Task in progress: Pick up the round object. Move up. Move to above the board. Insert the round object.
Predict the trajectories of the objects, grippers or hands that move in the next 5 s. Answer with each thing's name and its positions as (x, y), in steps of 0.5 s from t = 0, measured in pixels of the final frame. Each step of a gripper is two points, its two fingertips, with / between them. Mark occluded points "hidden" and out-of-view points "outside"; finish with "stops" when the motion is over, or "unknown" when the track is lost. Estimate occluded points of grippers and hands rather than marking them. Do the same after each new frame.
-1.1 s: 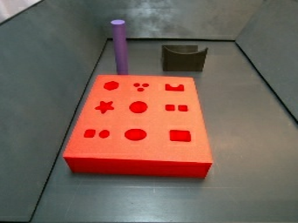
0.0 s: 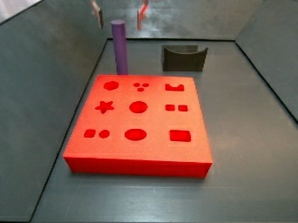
purple cylinder: (120, 50) (120, 50) (122, 50) (123, 50) (123, 41) (119, 20) (115, 1) (119, 0) (131, 0) (134, 17) (137, 35)
gripper: (138, 29)/(105, 27) (138, 37)/(105, 36) (130, 37)/(115, 36) (131, 38)/(116, 37) (132, 28)/(117, 27) (128, 7)/(112, 5) outside outside outside outside (151, 8)/(125, 7)

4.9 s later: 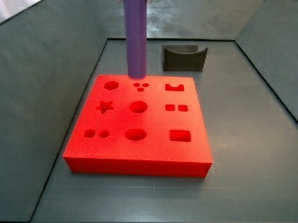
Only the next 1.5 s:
purple cylinder: (136, 30) (139, 53) (138, 70) (138, 78)
gripper: outside (153, 40)/(130, 39) (151, 50)/(128, 49) (151, 69)/(129, 67)

